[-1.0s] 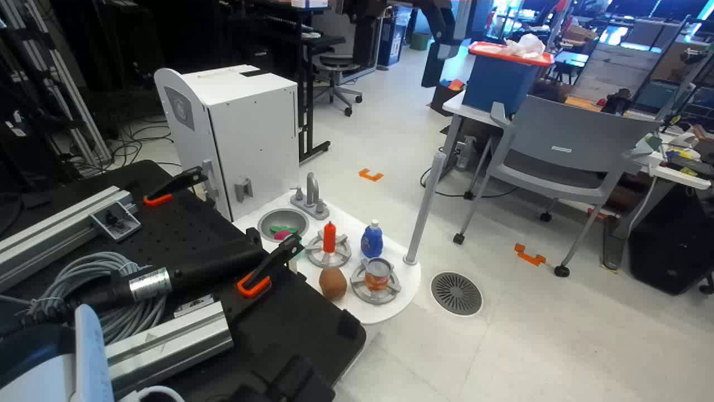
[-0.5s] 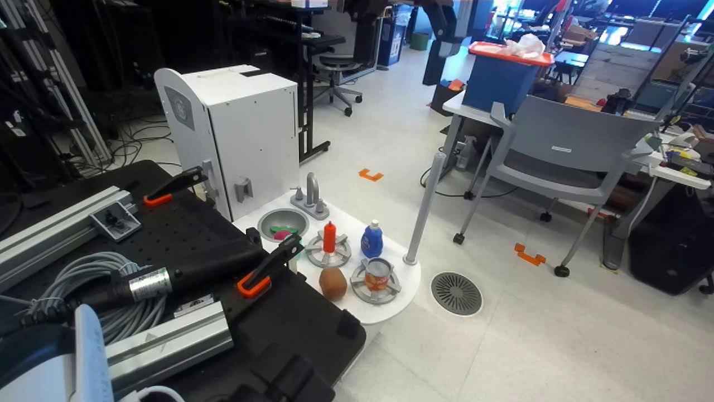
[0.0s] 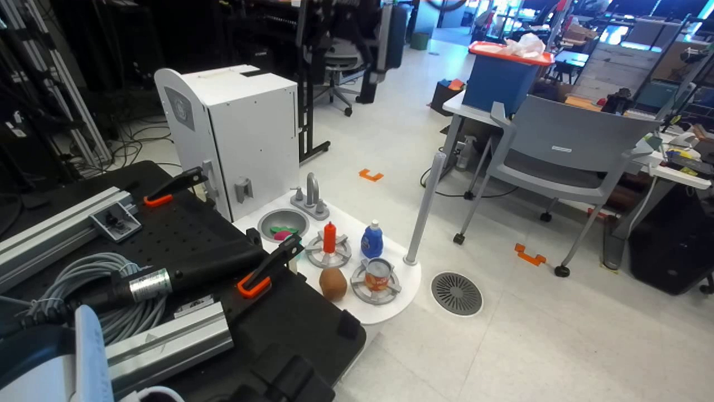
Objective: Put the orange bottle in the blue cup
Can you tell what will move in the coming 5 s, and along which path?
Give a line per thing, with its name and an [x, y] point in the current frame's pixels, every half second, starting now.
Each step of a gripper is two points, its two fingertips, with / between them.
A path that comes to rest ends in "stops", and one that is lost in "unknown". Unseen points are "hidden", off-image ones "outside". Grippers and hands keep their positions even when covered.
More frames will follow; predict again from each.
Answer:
orange toy bottle: [329, 238] [329, 238] [329, 238] [329, 238] [329, 238] [329, 238] [329, 238] [326, 231] [307, 209] [295, 212] [296, 224]
gripper: [368, 102]/[322, 86] [329, 160]/[295, 148] [353, 197]/[324, 187] [346, 219]/[320, 210] [334, 233]/[313, 221] [333, 236]/[313, 226] [340, 235]/[324, 228] [331, 234]/[323, 231] [316, 205]/[308, 201] [299, 208]/[290, 204] [304, 226]/[295, 222]

